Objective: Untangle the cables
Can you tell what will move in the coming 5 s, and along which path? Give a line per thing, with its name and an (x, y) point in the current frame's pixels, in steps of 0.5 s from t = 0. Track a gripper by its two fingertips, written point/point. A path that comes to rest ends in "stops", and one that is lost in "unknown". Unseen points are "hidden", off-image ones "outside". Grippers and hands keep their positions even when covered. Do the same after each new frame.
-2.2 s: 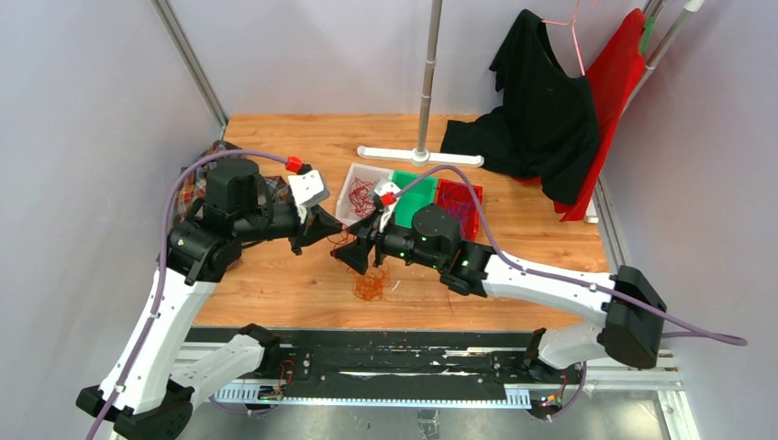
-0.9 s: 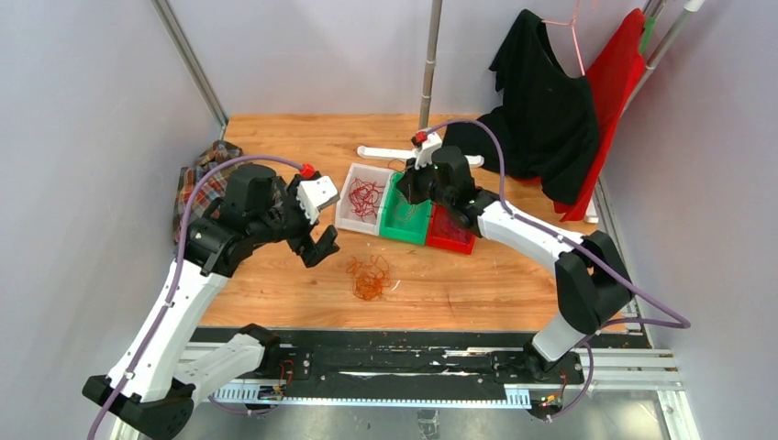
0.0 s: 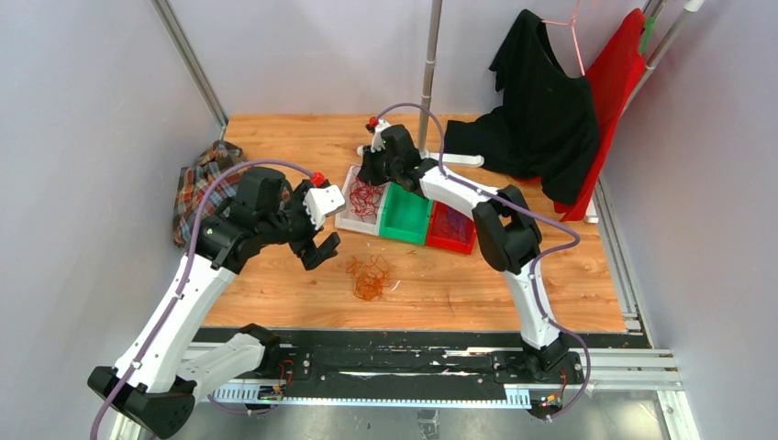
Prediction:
orange cable: (368, 276) (368, 276) (368, 276) (368, 276) (368, 276) (352, 261) (343, 276) (326, 249) (328, 237) (301, 197) (234, 123)
orange cable: (370, 283) (370, 283) (370, 283) (370, 283) (370, 283) (356, 267) (345, 284) (328, 262) (339, 253) (357, 263) (378, 272)
orange cable: (371, 284) (371, 284) (371, 284) (371, 284) (371, 284) (358, 268) (346, 286) (330, 263) (340, 254) (359, 266) (380, 275)
robot's left gripper: (321, 217)/(338, 252) (317, 215)/(335, 249) (327, 230)/(343, 262) (353, 247)/(362, 266) (360, 263)/(360, 263) (353, 231)/(353, 231) (341, 226)/(341, 226) (333, 213)/(333, 213) (317, 191)/(317, 191) (287, 158)/(287, 158) (199, 80)/(199, 80)
robot's right gripper: (357, 177)/(360, 177) (359, 176)/(369, 172) (375, 210)/(391, 201) (410, 229)/(422, 224) (414, 223)/(419, 222) (384, 243)/(400, 232) (332, 248)/(348, 230) (321, 255)/(333, 240) (342, 265)/(350, 258) (362, 273)/(363, 271) (385, 285)/(386, 285)

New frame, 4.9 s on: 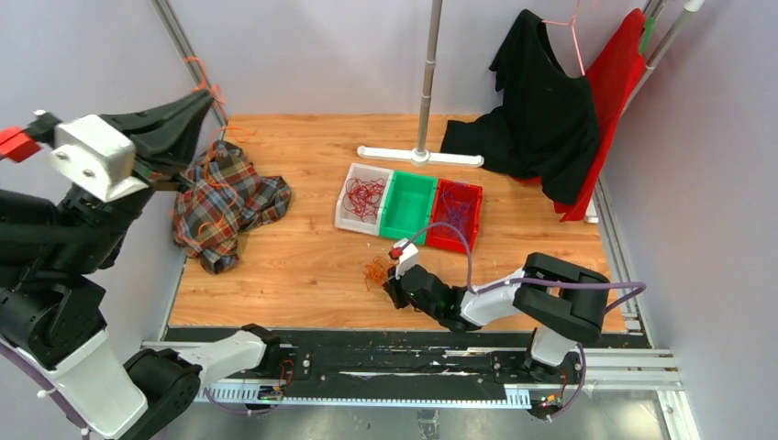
orange cable: (224, 115) (289, 164) (351, 188) (389, 201) (406, 199) (411, 197) (411, 195) (409, 207) (406, 213) stops
orange cable: (379, 275) (382, 276) (395, 279) stops
robot's left gripper: (214, 89)/(214, 89) (264, 116)/(264, 116) (346, 156)/(346, 156) (391, 161)/(391, 161) (410, 153)/(410, 153) (418, 159)/(418, 159) (419, 148)/(419, 148) (415, 189)/(415, 189) (412, 181)/(422, 202) (377, 198)/(390, 229) (339, 233)/(353, 262)
robot's right gripper: (383, 284)/(384, 284) (367, 273)/(382, 260) (385, 249)/(404, 236) (421, 230)/(441, 224) (436, 226)/(456, 222) (448, 229)/(468, 227) (450, 230)/(468, 227) (452, 231)/(470, 228) (453, 233)/(470, 230) (414, 251)/(434, 241) (391, 266)/(393, 265)

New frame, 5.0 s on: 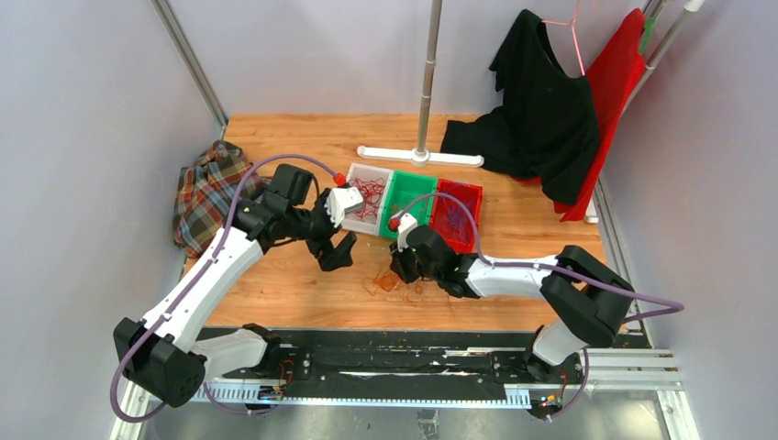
orange cable: (389, 281) (377, 278) (368, 283) (359, 281) (347, 263) (346, 271) (341, 270) (328, 247) (334, 230) (320, 211) (293, 191)
orange cable: (394, 284) (384, 289) (375, 293) (364, 293) (350, 274) (354, 290) (354, 305) (345, 293) (348, 292) (344, 285) (343, 288)
robot's left gripper: (339, 232)/(353, 262) (352, 237)/(362, 264) (361, 252)/(362, 269) (357, 258)/(357, 258) (351, 245)/(351, 245) (349, 242)/(349, 242) (339, 227)/(339, 227) (333, 192)/(333, 192) (334, 187)/(334, 187) (314, 173)/(315, 173) (275, 129)/(275, 129)
robot's right gripper: (391, 266)/(393, 265) (377, 256)/(378, 256) (360, 259)/(360, 258) (362, 252)/(365, 248) (346, 258)/(361, 241) (352, 251)/(367, 239) (367, 264)/(376, 257) (366, 260)/(385, 244) (325, 251)/(340, 233) (336, 263)/(342, 256) (352, 279)/(358, 274)

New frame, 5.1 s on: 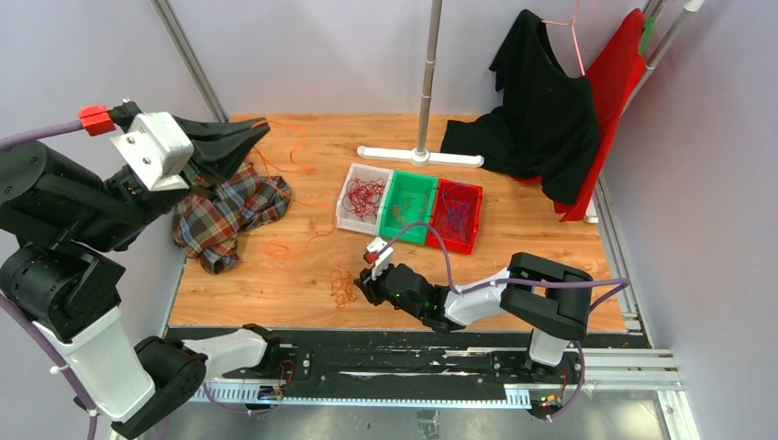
orange cable: (289, 188) (299, 173) (349, 186) (388, 177) (404, 177) (410, 198) (410, 208) stops
robot's left gripper: (270, 120)/(270, 120) (268, 112)/(268, 112) (342, 140)/(342, 140) (384, 123)/(384, 123) (407, 113)/(407, 113) (416, 140)/(416, 140) (410, 183)/(410, 183) (413, 191)/(413, 191) (412, 166)/(425, 195) (347, 212)/(358, 246) (327, 258)/(339, 278)
robot's right gripper: (354, 280)/(359, 275) (354, 276)/(368, 264) (364, 237)/(381, 225) (412, 222)/(429, 217) (438, 225)/(454, 222) (445, 224)/(459, 222) (452, 224)/(464, 222) (461, 226)/(473, 225) (462, 227)/(473, 226) (454, 226)/(466, 223) (446, 228)/(458, 225)

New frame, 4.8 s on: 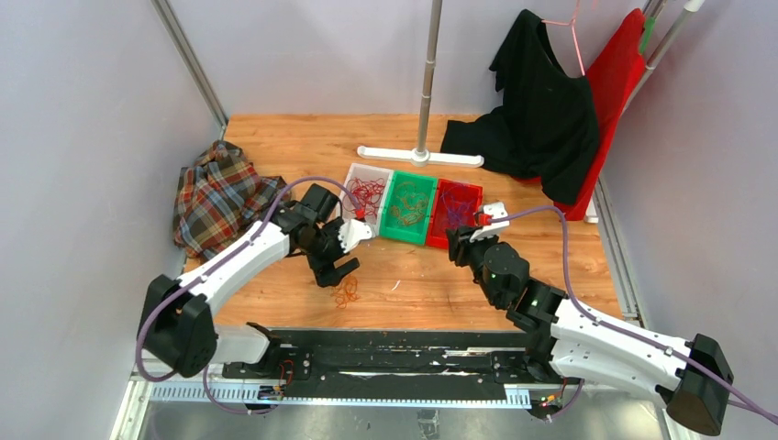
orange cable: (344, 288) (344, 288) (352, 277) (351, 270) (357, 260) (361, 247) (356, 235) (351, 222) (353, 226) (355, 226) (384, 206)
robot's left gripper: (329, 256)/(339, 283) (333, 268)/(342, 281) (347, 251)/(347, 251) (351, 238)/(351, 238) (351, 239)/(351, 239) (351, 223)/(351, 223) (338, 187)/(338, 187) (329, 159)/(329, 159) (333, 160)/(333, 160) (343, 160)/(343, 160) (382, 156)/(382, 156)
robot's right gripper: (448, 227)/(460, 225) (447, 228)/(458, 225) (422, 235)/(441, 228) (353, 246)/(372, 230) (341, 242)/(355, 231) (354, 250)/(356, 248) (381, 271)/(383, 270) (388, 275)/(397, 270) (376, 245)/(385, 238) (373, 247)/(383, 239) (426, 219)/(442, 216)

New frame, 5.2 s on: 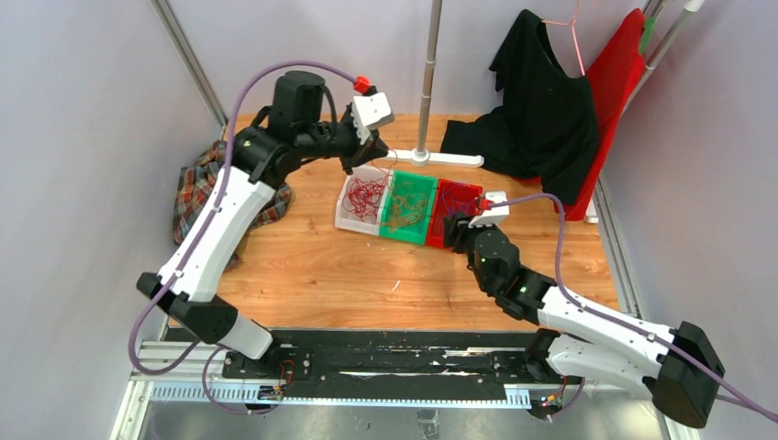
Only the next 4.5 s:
orange cable: (394, 198) (411, 178) (412, 180) (409, 203) stops
robot's left gripper: (389, 152)/(389, 152) (407, 127)/(407, 127) (408, 122)/(408, 122) (409, 170)/(409, 170) (412, 196)/(412, 196) (400, 159)/(411, 192) (293, 176)/(322, 197) (285, 223)/(315, 233) (278, 215)/(310, 221) (276, 212)/(308, 217)
robot's right gripper: (445, 216)/(463, 215) (468, 223)/(486, 223) (468, 225)/(485, 224) (472, 225)/(489, 225) (475, 229)/(491, 229) (472, 222)/(500, 222) (517, 227)/(546, 230) (545, 234)/(572, 243) (520, 228)/(547, 231) (519, 224)/(547, 227)

